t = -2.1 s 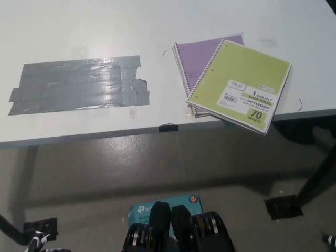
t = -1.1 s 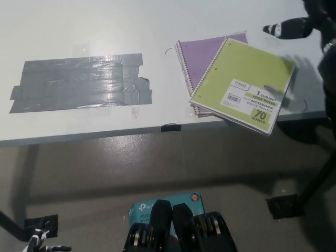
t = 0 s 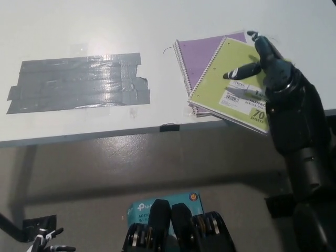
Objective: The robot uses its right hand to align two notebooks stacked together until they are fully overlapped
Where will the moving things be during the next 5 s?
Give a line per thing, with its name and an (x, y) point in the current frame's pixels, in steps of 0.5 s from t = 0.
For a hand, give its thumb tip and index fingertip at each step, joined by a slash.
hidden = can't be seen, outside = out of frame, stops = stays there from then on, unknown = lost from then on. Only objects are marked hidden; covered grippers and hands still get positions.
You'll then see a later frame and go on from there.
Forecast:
green spiral notebook: (242, 83) (240, 82) (253, 82) (255, 83) (255, 84) (252, 84) (245, 82) (238, 80) (235, 77) (228, 75) (219, 74)
left robot hand: (76, 249)/(64, 229) (90, 247)/(78, 227) (96, 248)/(85, 227) (98, 248)/(85, 226) (97, 250)/(84, 226) (98, 251)/(86, 224) (100, 251)/(88, 223) (102, 250)/(90, 223) (105, 250)/(92, 222) (107, 247)/(93, 219) (113, 248)/(100, 219)
right robot hand: (223, 77)/(247, 33) (222, 101)/(240, 62) (230, 100)/(246, 72) (231, 99)/(246, 77) (235, 103)/(244, 81) (239, 107)/(240, 86) (239, 108)/(234, 87) (239, 106)/(229, 86) (237, 102)/(226, 83) (232, 100)/(219, 83) (223, 100)/(211, 83)

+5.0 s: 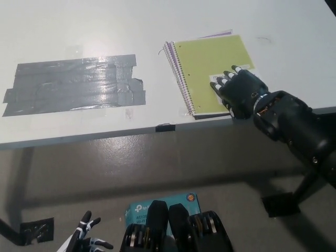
green spiral notebook: (219, 74) (223, 74) (223, 74) (224, 74) (226, 73) (226, 72) (226, 72) (224, 72) (224, 72) (228, 71) (230, 71)
left robot hand: (113, 248)/(100, 219) (117, 248)/(108, 219) (120, 251)/(113, 225) (121, 251)/(114, 226) (119, 251)/(117, 226) (121, 251)/(120, 225) (126, 250)/(124, 223) (132, 248)/(128, 220) (137, 249)/(131, 220) (138, 250)/(133, 218) (135, 251)/(131, 223)
right robot hand: (223, 100)/(211, 83) (229, 101)/(215, 84) (228, 102)/(214, 85) (229, 102)/(215, 85) (232, 101)/(218, 84) (231, 100)/(218, 82) (229, 98)/(217, 81) (226, 99)/(215, 81) (224, 100)/(213, 82) (230, 100)/(218, 82) (232, 100)/(218, 78)

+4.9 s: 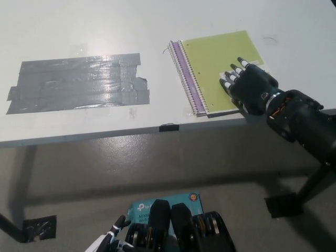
green spiral notebook: (230, 70) (228, 74) (228, 74) (228, 74) (228, 74) (229, 73) (228, 72) (228, 72) (227, 74) (222, 74) (218, 73)
left robot hand: (136, 250)/(131, 222) (130, 251)/(130, 229) (129, 251)/(129, 230) (129, 251)/(129, 230) (131, 251)/(130, 229) (136, 251)/(132, 227) (141, 251)/(136, 224) (145, 251)/(142, 224) (146, 250)/(144, 222) (149, 248)/(147, 219) (151, 248)/(149, 218)
right robot hand: (233, 99)/(220, 80) (232, 101)/(208, 69) (245, 98)/(220, 55) (245, 77)/(231, 30) (235, 74)/(242, 16) (231, 92)/(248, 46) (230, 96)/(235, 69) (233, 96)/(235, 78) (232, 97)/(235, 79) (226, 96)/(227, 80) (224, 97)/(223, 80)

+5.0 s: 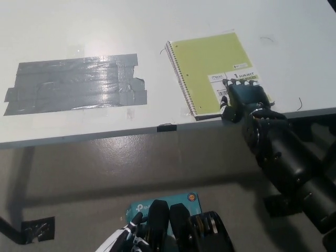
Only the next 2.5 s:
green spiral notebook: (218, 73) (223, 74) (224, 73) (227, 73) (224, 74) (223, 75)
left robot hand: (151, 248)/(149, 218) (145, 251)/(143, 225) (136, 251)/(141, 234) (128, 251)/(136, 233) (125, 251)/(133, 237) (126, 251)/(131, 240)
right robot hand: (224, 97)/(223, 80) (229, 97)/(227, 78) (208, 76)/(218, 30) (235, 37)/(261, 0) (278, 21)/(326, 0) outside

